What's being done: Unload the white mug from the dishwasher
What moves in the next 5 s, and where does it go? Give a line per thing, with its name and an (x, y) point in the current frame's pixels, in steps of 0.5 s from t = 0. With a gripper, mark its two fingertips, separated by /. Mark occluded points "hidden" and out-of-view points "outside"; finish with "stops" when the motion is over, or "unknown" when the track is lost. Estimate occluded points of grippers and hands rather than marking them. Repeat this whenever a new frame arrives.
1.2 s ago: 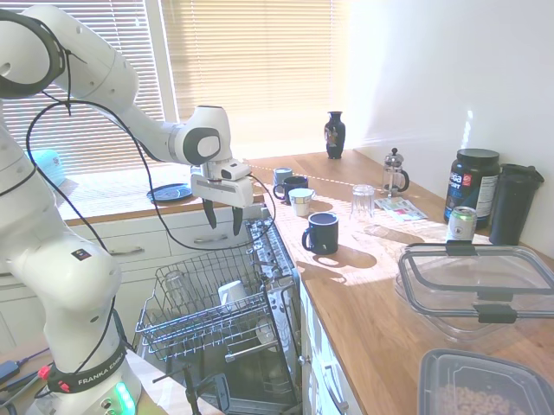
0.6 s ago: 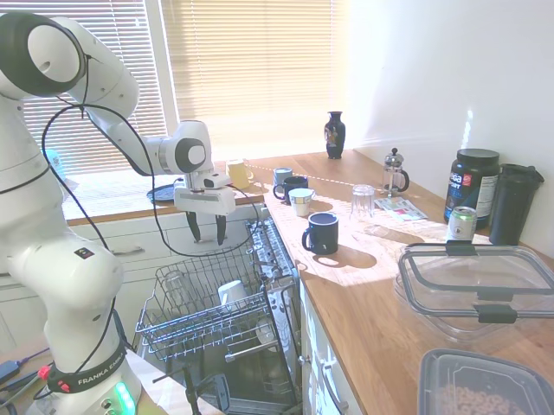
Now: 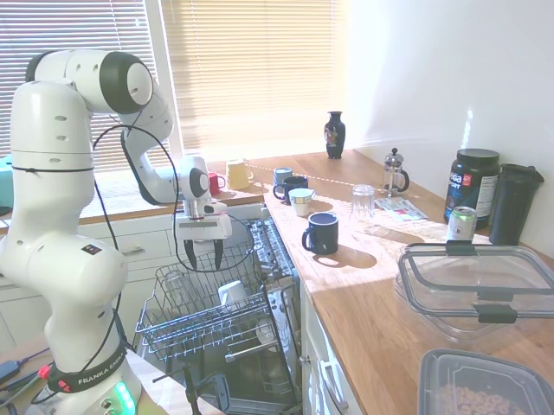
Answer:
white mug: (232, 295) (232, 295) (232, 295) (232, 295) (231, 296) (232, 297) (234, 294) (233, 282) (231, 263) (228, 245) (242, 220)
gripper: (218, 267)/(197, 267) (225, 284)/(203, 286) (236, 294)/(214, 297) (239, 300)/(217, 305) (243, 304)/(221, 310) (245, 305)/(224, 311) (237, 307)/(231, 309) (232, 305)/(230, 305) (229, 276)/(227, 276) (223, 256)/(221, 256) (231, 223)/(229, 223)

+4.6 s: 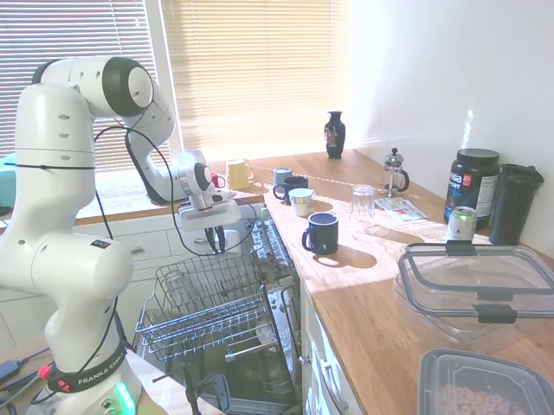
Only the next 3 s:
white mug: (228, 241) (246, 215) (268, 201) (291, 207) (298, 215) (306, 220) (306, 220)
gripper: (222, 249)/(221, 250) (235, 217)/(234, 217) (259, 210)/(258, 210) (277, 218)/(275, 217) (289, 229)/(287, 229) (298, 231)/(296, 230) (300, 232)/(295, 231)

